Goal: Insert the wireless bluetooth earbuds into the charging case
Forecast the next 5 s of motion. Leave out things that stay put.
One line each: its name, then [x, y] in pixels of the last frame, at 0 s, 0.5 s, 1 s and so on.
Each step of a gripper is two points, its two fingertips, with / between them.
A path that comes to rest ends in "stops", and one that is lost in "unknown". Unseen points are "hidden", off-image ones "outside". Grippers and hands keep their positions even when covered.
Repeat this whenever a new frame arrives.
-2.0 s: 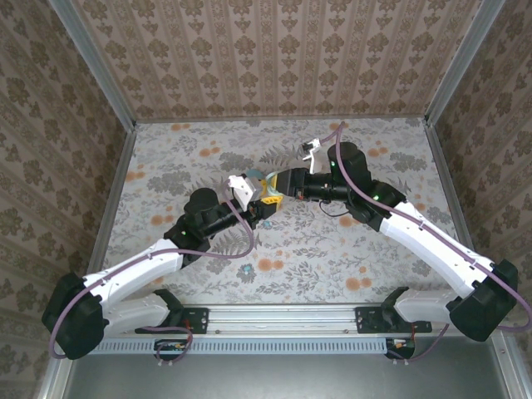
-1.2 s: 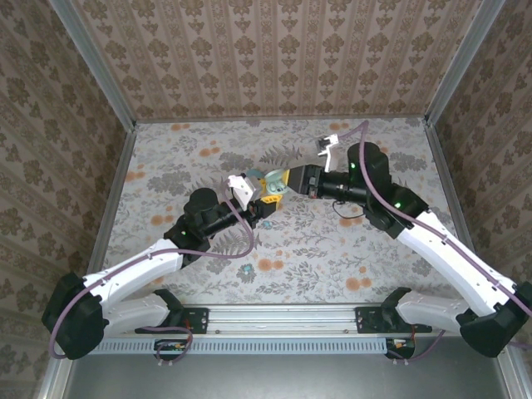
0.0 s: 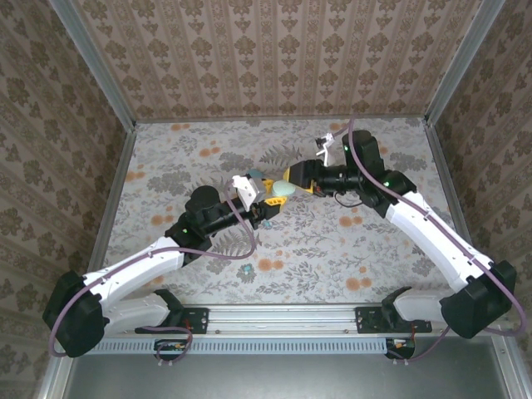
mint green charging case: [283, 189] [281, 185] [279, 182] [297, 179] [320, 198] [314, 192] [313, 193] [313, 193] [313, 193] hidden hidden
robot's left gripper: [279, 187]/[285, 197] [279, 183]/[284, 193] [279, 180]/[284, 190] [271, 176]/[284, 193] [248, 176]/[266, 189] [232, 178]/[253, 188] [227, 181]/[247, 187] [212, 187]/[230, 184] [195, 189]/[213, 185] stops
robot's right gripper: [284, 177]/[293, 182] [281, 181]/[286, 188] [279, 178]/[280, 184] [298, 174]/[299, 179] [320, 193]/[323, 199] [313, 186]/[317, 192] [318, 186]/[329, 194] [269, 170]/[282, 168] [252, 180]/[265, 171] [250, 187]/[262, 175] [252, 184]/[258, 179]

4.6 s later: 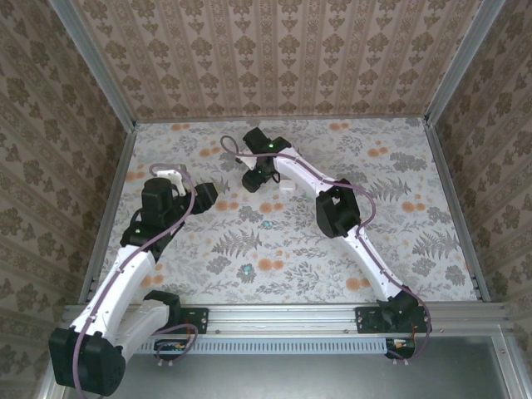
blue charging case: hidden hidden hidden [296, 190] [297, 189] [296, 186] [296, 183] [295, 180] [292, 179] [285, 185] [284, 192]
robot's left gripper: [195, 191]/[213, 187] [195, 192]/[212, 186] [231, 179]/[244, 172] [275, 183]/[288, 181] [283, 184]/[294, 183] [291, 182]/[293, 181] [288, 177]/[289, 175] [287, 177]/[288, 175] [283, 177]/[289, 173] [265, 179]/[277, 199] [279, 184]/[283, 202]
robot's right gripper: [250, 186]/[261, 175] [253, 188]/[259, 183] [275, 188]/[281, 180] [291, 200]/[297, 191] [292, 198]/[298, 188] [293, 197]/[302, 183] [297, 195]/[306, 175] [292, 191]/[301, 173] [294, 188]/[299, 177] [289, 196]/[289, 186] [289, 199]/[289, 189]

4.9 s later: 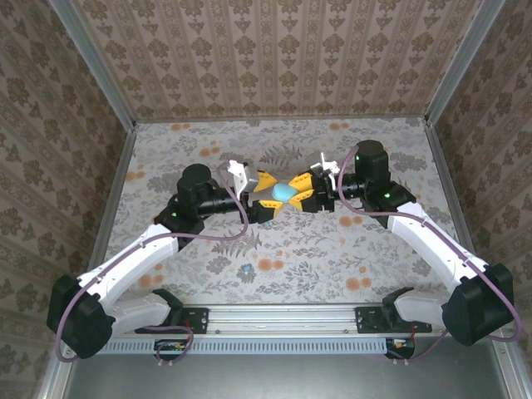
blue charging case: [284, 192] [284, 189] [284, 189] [284, 189] [285, 189] [285, 189] [286, 189] [286, 189] [285, 188] [282, 187] [266, 182]
robot's left gripper: [276, 183]/[282, 204] [281, 187]/[284, 200] [281, 188]/[284, 202] [282, 188]/[285, 203] [283, 188]/[286, 203] [283, 188]/[287, 202] [284, 190]/[287, 200] [284, 189]/[286, 198] [283, 192]/[286, 200] [282, 193]/[285, 202] [262, 187]/[268, 194]
robot's right gripper: [289, 199]/[289, 189] [289, 198]/[289, 187] [289, 196]/[289, 185] [289, 196]/[289, 185] [290, 196]/[290, 185] [290, 197]/[290, 185] [290, 197]/[290, 186] [290, 197]/[292, 181] [291, 194]/[293, 178] [290, 179]/[297, 165] [294, 163]/[304, 161]

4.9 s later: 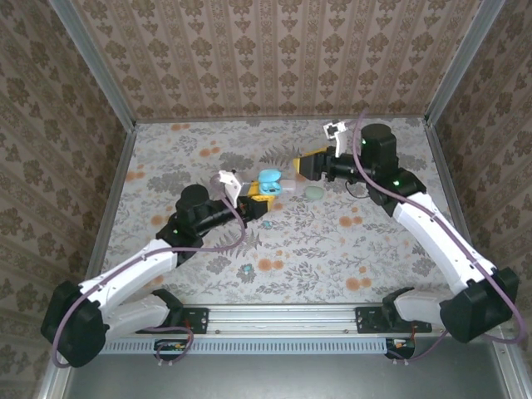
blue charging case: [269, 182] [252, 180] [238, 178] [238, 178] [238, 178] [238, 178] [238, 178] [240, 177] [246, 175] [252, 174] [260, 173]
blue earbud: [267, 224] [267, 224] [267, 224] [267, 224] hidden hidden hidden hidden [290, 187] [293, 185] [295, 178]
robot's left gripper: [267, 188]/[272, 196] [242, 183]/[249, 191] [236, 183]/[243, 191] [236, 184]/[243, 192] [236, 184]/[243, 192] [236, 184]/[243, 192] [237, 183]/[244, 192] [238, 183]/[245, 191] [243, 181]/[251, 189] [249, 180]/[256, 187] [257, 179]/[264, 187]
robot's right gripper: [295, 161]/[305, 157] [275, 200]/[284, 200] [262, 215]/[270, 211] [260, 219]/[267, 214] [261, 226]/[268, 221] [263, 226]/[269, 221] [264, 225]/[269, 222] [264, 225]/[268, 223] [285, 184]/[288, 186] [290, 178]/[291, 181] [293, 171]/[294, 174]

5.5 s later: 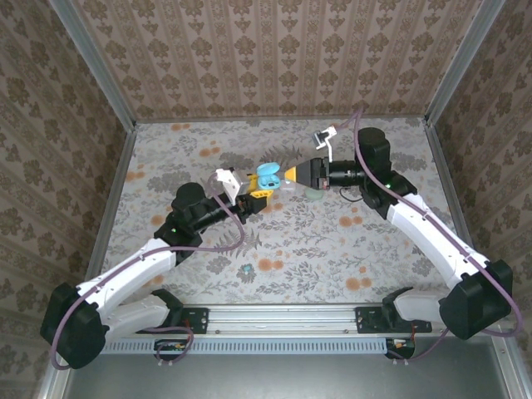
blue charging case: [269, 176] [271, 179] [271, 179] [272, 180] [272, 180] [272, 180] [261, 177] [235, 170] [209, 165] [198, 166] [197, 168]
blue earbud: [287, 181] [280, 183] [278, 185] [278, 185] [277, 185] [277, 185] [267, 182] [241, 174] [216, 169] [205, 170] [204, 172]
robot's left gripper: [265, 181]/[271, 190] [268, 184]/[273, 193] [269, 183]/[274, 192] [269, 184]/[274, 193] [269, 184]/[274, 193] [270, 185]/[274, 193] [269, 184]/[274, 193] [241, 174]/[248, 181] [203, 171]/[212, 175] [199, 174]/[207, 178] [198, 176]/[206, 180]
robot's right gripper: [285, 176]/[286, 176] [280, 177]/[282, 177] [278, 179]/[281, 179] [276, 179]/[278, 179] [277, 180]/[280, 179] [278, 179]/[282, 178] [278, 178]/[284, 176] [292, 183]/[299, 182] [261, 252]/[272, 252] [244, 267]/[257, 268] [237, 267]/[250, 268]

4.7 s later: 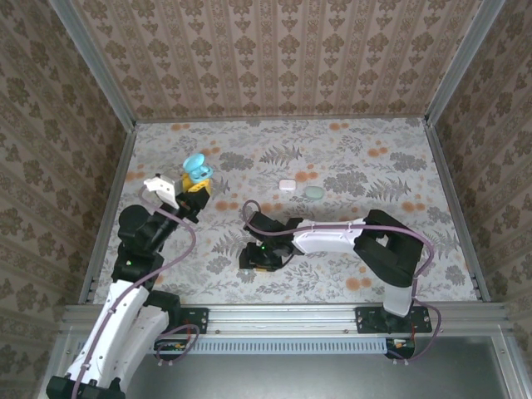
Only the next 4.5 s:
blue charging case: [197, 168] [196, 168] [196, 170] [196, 171] [196, 172] [197, 173] [197, 174] [197, 174] [217, 179] [257, 196]
blue earbud: [205, 172] [204, 173] [204, 174] [203, 175] [204, 176] [205, 177] [205, 178] [205, 178] [224, 184] [263, 202]
blue earbud: hidden [245, 268] hidden hidden hidden hidden hidden hidden hidden [274, 196]
robot's left gripper: [197, 175]/[206, 180] [198, 176]/[206, 180] [197, 178]/[205, 182] [196, 179]/[205, 183] [197, 179]/[205, 184] [198, 181]/[206, 185] [198, 181]/[206, 185] [198, 181]/[206, 185] [211, 185]/[219, 189] [257, 204]/[262, 211]
robot's right gripper: [244, 268]/[257, 269] [236, 266]/[248, 267] [239, 269]/[250, 267] [244, 269]/[251, 267] [274, 261]/[280, 258] [291, 257]/[298, 253] [290, 255]/[298, 252] [291, 254]/[297, 253] [287, 236]/[292, 235] [278, 194]/[282, 195]

